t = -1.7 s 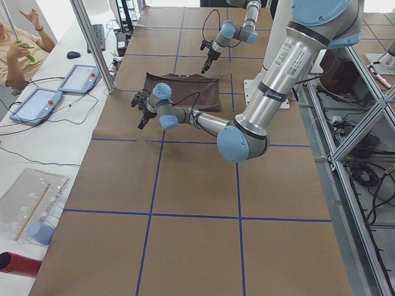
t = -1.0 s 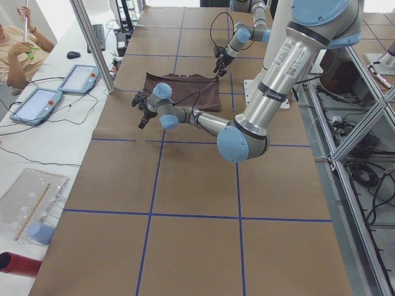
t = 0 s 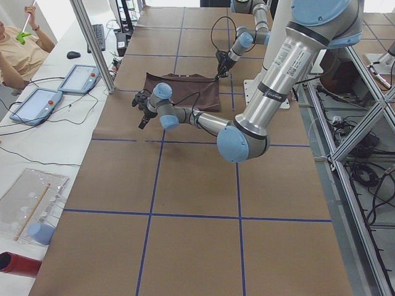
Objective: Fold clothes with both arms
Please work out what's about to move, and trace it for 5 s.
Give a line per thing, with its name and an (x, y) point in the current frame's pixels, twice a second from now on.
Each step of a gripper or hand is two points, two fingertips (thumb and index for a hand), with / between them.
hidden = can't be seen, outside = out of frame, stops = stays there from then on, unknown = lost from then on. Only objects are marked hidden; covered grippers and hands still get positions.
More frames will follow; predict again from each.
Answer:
human hand on the left: (23, 82)/(28, 83) (23, 82)/(28, 83) (23, 82)/(28, 83) (23, 82)/(28, 83) (23, 82)/(28, 83) (18, 62)/(23, 65) (13, 38)/(16, 43) (16, 40)/(20, 44) stops
human hand on the right: (27, 11)/(30, 7) (26, 10)/(30, 6) (25, 10)/(27, 6) (22, 13)/(20, 8) (22, 12)/(24, 9) (23, 12)/(26, 8) (24, 12)/(27, 8) (25, 11)/(29, 8) (28, 11)/(31, 7) stops
robot's left gripper: (141, 127)/(148, 116) (141, 128)/(148, 116) (141, 127)/(148, 116) (141, 127)/(148, 116) (141, 127)/(148, 116) (142, 124)/(149, 112) (159, 109)/(164, 96) (190, 103)/(192, 89) (210, 111)/(208, 101) (216, 111)/(214, 104) (220, 111)/(217, 104)
robot's right gripper: (216, 79)/(216, 78) (217, 80)/(216, 78) (215, 78)/(215, 78) (214, 74)/(214, 74) (218, 74)/(218, 74) (219, 73)/(219, 69) (213, 63)/(213, 58) (205, 60)/(207, 57) stops

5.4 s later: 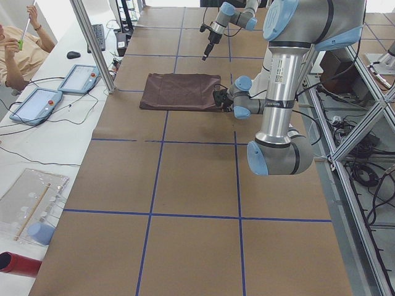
grabber stick with green handle: (29, 21) (27, 21) (26, 20) (24, 20) (26, 20) (28, 20) (30, 20) (28, 20) (26, 19) (24, 18) (21, 17)
human hand on the left: (17, 40)/(20, 44) (16, 40)/(20, 44) (16, 41)/(20, 45) (16, 41)/(20, 45) (17, 41)/(22, 47) (17, 40)/(24, 48) (18, 39)/(25, 50) (16, 38)/(24, 48) (14, 37)/(22, 46) (11, 36)/(19, 45) (10, 36)/(18, 44)
robot's left gripper: (221, 109)/(219, 103) (221, 109)/(219, 103) (219, 108)/(218, 104) (219, 106)/(219, 105) (219, 104)/(219, 104) (219, 103)/(219, 103) (219, 103)/(219, 102) (219, 102)/(219, 102) (219, 101)/(219, 101) stops
robot's right gripper: (203, 60)/(205, 57) (203, 60)/(205, 57) (203, 60)/(205, 57) (203, 61)/(206, 58) (209, 66)/(214, 63) (215, 76)/(220, 71) (215, 80)/(219, 76) (215, 82)/(219, 77) (215, 83)/(219, 78) (215, 82)/(217, 80) (214, 80)/(214, 79)

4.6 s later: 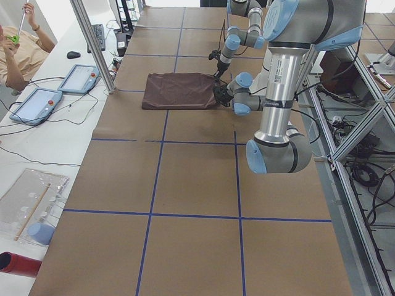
dark brown cloth: (183, 91) (185, 89) (190, 88) (201, 87) (203, 88) (200, 89) (198, 90) stops
robot's left gripper: (219, 101)/(219, 101) (219, 95)/(219, 95) (225, 79)/(225, 78) (231, 72)/(230, 71) (217, 78)/(217, 77) (199, 82)/(199, 82) (185, 91)/(185, 91) (181, 99)/(181, 99) (179, 100)/(179, 95) (176, 103)/(178, 91) (176, 104)/(178, 91)
robot's right gripper: (216, 81)/(216, 81) (214, 77)/(214, 76) (222, 61)/(223, 61) (232, 56)/(232, 56) (223, 63)/(223, 63) (207, 69)/(207, 69) (197, 74)/(197, 74) (192, 78)/(193, 78) (189, 77)/(193, 74) (193, 80)/(197, 73) (193, 84)/(196, 75)

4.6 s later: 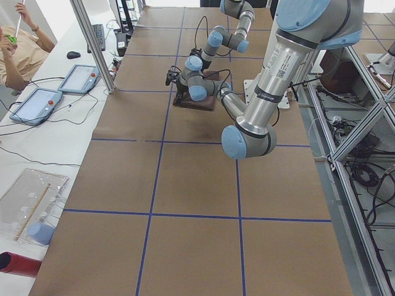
robot's left gripper: (176, 103)/(178, 91) (176, 104)/(178, 92) (176, 104)/(179, 92) (182, 103)/(183, 92) (186, 105)/(188, 94) (178, 110)/(179, 99) (165, 114)/(167, 103) (168, 106)/(168, 97) (175, 105)/(174, 97) (177, 105)/(177, 101) (172, 107)/(172, 106)
robot's right gripper: (195, 82)/(198, 75) (189, 82)/(192, 73) (174, 71)/(178, 62) (170, 63)/(174, 56) stops

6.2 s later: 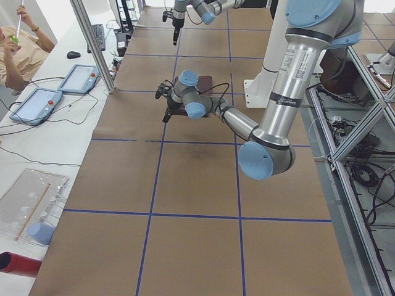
robot's left gripper: (164, 121)/(169, 109) (159, 149)/(169, 137) (165, 194)/(173, 175) (182, 214)/(188, 193) (188, 213)/(192, 191) (190, 215)/(193, 192) (191, 225)/(194, 202) (186, 227)/(190, 203) stops
robot's right gripper: (175, 46)/(177, 39) (185, 17)/(184, 11) (198, 10)/(198, 4) (200, 5)/outside (202, 2)/outside stops

